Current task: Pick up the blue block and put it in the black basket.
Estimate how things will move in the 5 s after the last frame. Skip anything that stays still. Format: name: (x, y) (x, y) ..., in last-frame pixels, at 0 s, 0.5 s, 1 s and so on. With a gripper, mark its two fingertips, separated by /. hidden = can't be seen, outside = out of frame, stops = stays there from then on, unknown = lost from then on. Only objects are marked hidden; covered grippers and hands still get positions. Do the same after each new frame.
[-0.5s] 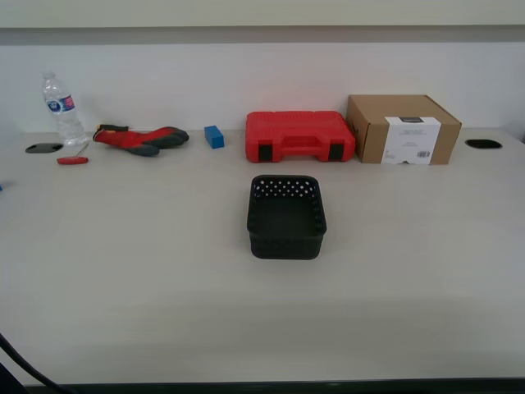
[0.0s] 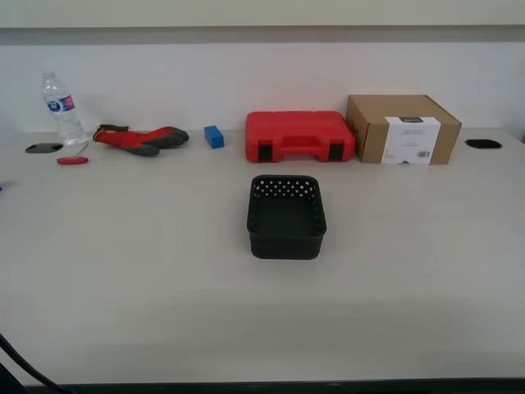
blue block: (0, 188) (0, 188) (0, 188) hidden hidden hidden (2, 176) (44, 89) (241, 147) (309, 190) (290, 205)
robot's left gripper: outside outside outside outside outside outside outside (44, 87)/(57, 85) (244, 126)/(253, 132) (301, 178)/(311, 188) (284, 198)/(294, 209)

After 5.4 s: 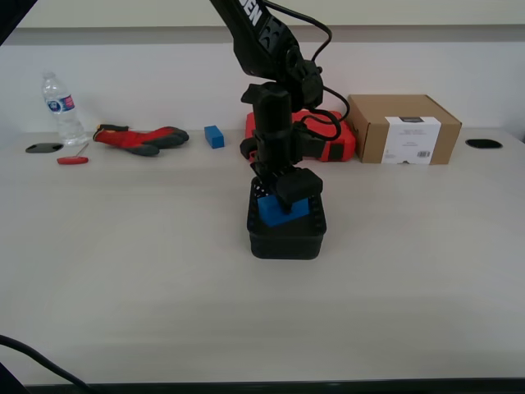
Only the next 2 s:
blue block: (283, 209) (291, 224) stops
robot's left gripper: (277, 203)/(287, 214) (275, 204)/(284, 214) (289, 201)/(289, 201) (291, 199)/(291, 199) (292, 198)/(292, 198)

